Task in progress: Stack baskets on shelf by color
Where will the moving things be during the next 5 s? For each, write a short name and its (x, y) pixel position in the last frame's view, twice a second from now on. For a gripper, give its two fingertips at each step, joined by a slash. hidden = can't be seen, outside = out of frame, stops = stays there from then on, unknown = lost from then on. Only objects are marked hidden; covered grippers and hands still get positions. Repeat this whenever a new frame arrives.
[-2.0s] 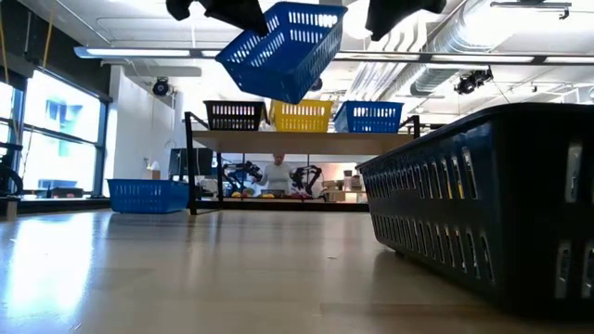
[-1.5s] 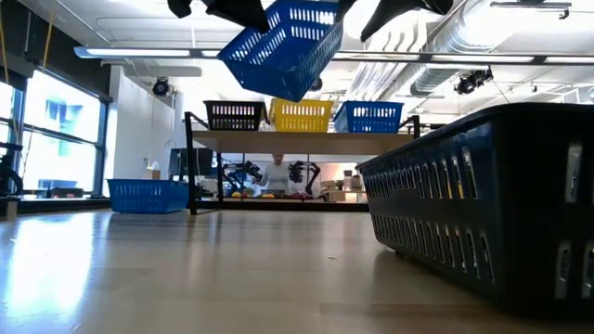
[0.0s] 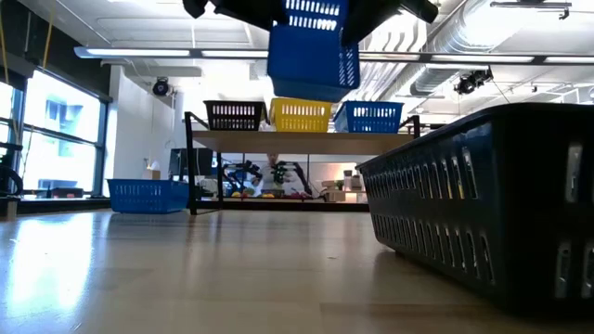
blue plastic basket: (313, 46) (328, 32) (344, 28) (360, 45) (362, 60) (365, 75) (364, 76) (372, 63) (387, 47) (381, 63) (376, 75)
robot's left gripper: (278, 31)/(290, 27) (276, 18)/(290, 16) (271, 10)/(282, 8) (265, 20)/(272, 20) stops
robot's right gripper: (344, 47)/(345, 47) (351, 28)/(351, 28) (363, 24)/(363, 24) (379, 47)/(379, 47) (382, 75)/(382, 75) (383, 80)/(383, 80) (381, 77)/(381, 77) (379, 68)/(379, 68) (413, 50)/(413, 50) (401, 65)/(401, 65) (394, 74)/(394, 74)

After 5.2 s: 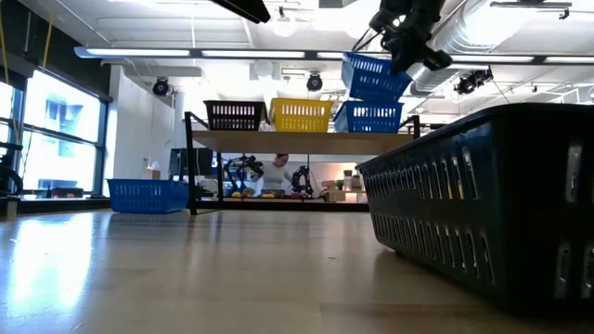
blue plastic basket: (375, 79) (374, 81) (374, 107) (374, 112) stops
robot's left gripper: (262, 22)/(270, 23) (262, 23)/(270, 23) (262, 22)/(269, 23) (262, 22)/(269, 23) (262, 22)/(269, 23) (262, 22)/(269, 23) (259, 25)/(266, 27) (230, 45)/(237, 49) stops
robot's right gripper: (393, 79)/(393, 79) (389, 81)/(390, 82) (387, 81)/(393, 85) (415, 92)/(419, 93) (411, 113)/(415, 113) (406, 114)/(410, 115) (414, 100)/(418, 101) (432, 98)/(436, 97) (457, 137)/(462, 137) (460, 154)/(466, 154) (467, 167)/(473, 167)

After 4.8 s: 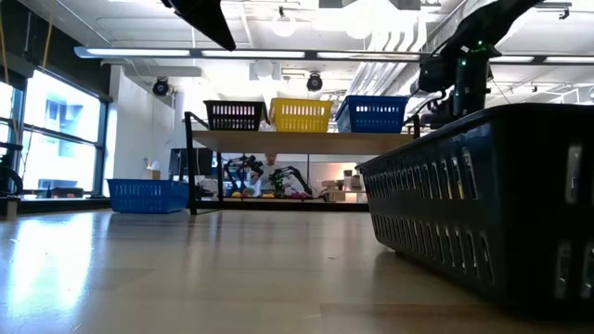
robot's right gripper: (460, 162)/(466, 162) (482, 167)/(486, 167) (488, 164)/(492, 165) (486, 164)/(493, 163) (485, 167)/(492, 166) (494, 184)/(501, 182) (496, 196)/(501, 194) (504, 193)/(505, 193) (504, 188)/(504, 187) (498, 190)/(506, 187) (496, 193)/(504, 190)

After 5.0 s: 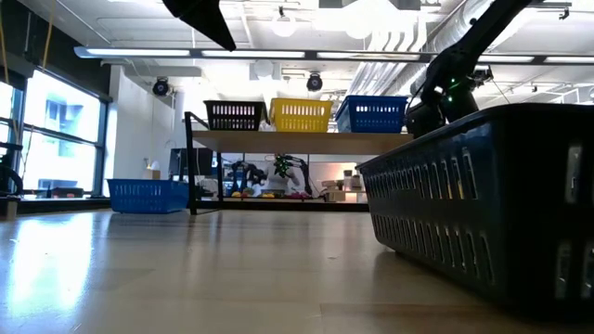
yellow plastic basket: (450, 193) (452, 187) (454, 180) (460, 139) (452, 81) (426, 36) (396, 17) (357, 18) (312, 45) (281, 62) (272, 73)
robot's left gripper: (231, 46)/(235, 52) (231, 46)/(235, 52) (231, 46)/(235, 52) (231, 46)/(235, 52) (231, 46)/(235, 52) (231, 43)/(234, 50) (226, 25)/(227, 31) outside outside (230, 16)/(221, 27) (252, 42)/(245, 59)
robot's right gripper: (496, 193)/(504, 190) (506, 196)/(507, 195) (498, 172)/(498, 172) (497, 130)/(497, 130) (472, 82)/(472, 82) (449, 45)/(449, 45) (418, 23)/(418, 23) (382, 21)/(382, 21) (339, 55)/(339, 55) (319, 88)/(319, 88) (305, 87)/(305, 87)

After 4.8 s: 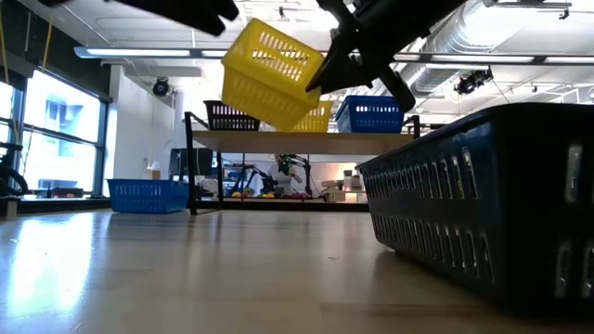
yellow plastic basket: (274, 75) (269, 70) (258, 67) (254, 60) (249, 65) (253, 77) (287, 45) (299, 49) (299, 69) (300, 85) (301, 100)
robot's left gripper: (245, 33)/(236, 49) (261, 61)/(255, 77) (255, 80)/(250, 95) (252, 88)/(250, 95) (246, 89)/(246, 89) (248, 89)/(248, 89) (295, 28)/(295, 28) (303, 31)/(303, 31) (300, 62)/(300, 62) (302, 79)/(302, 79) (303, 94)/(303, 94)
robot's right gripper: (308, 92)/(308, 92) (304, 87)/(304, 87) (296, 72)/(296, 72) (292, 56)/(292, 56) (289, 50)/(292, 54) outside/(309, 7) outside outside outside outside outside/(343, 2)

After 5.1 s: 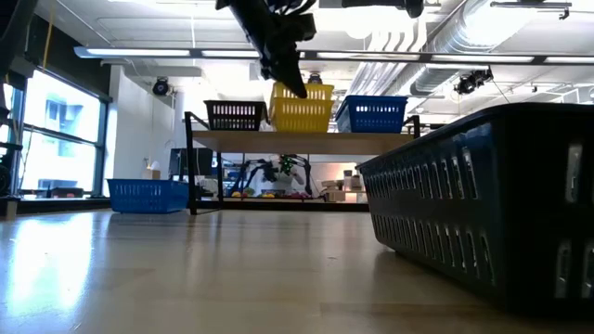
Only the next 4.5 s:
black plastic basket: (497, 204) (497, 204) (497, 204) (497, 204) (497, 204) (497, 204) (497, 204) (499, 204) (491, 194) (473, 176)
robot's left gripper: (303, 97)/(303, 97) (303, 98)/(304, 98) (299, 93)/(300, 94) (295, 81)/(295, 82) (297, 64)/(293, 61) (281, 31)/(273, 23) outside outside outside outside
robot's right gripper: outside/(343, 2) outside/(343, 2) outside/(343, 7) outside/(345, 13) (390, 48)/(397, 66) (457, 39)/(468, 64) (541, 80)/(555, 108) (570, 187)/(583, 202) (532, 197)/(534, 200) (406, 142)/(407, 142)

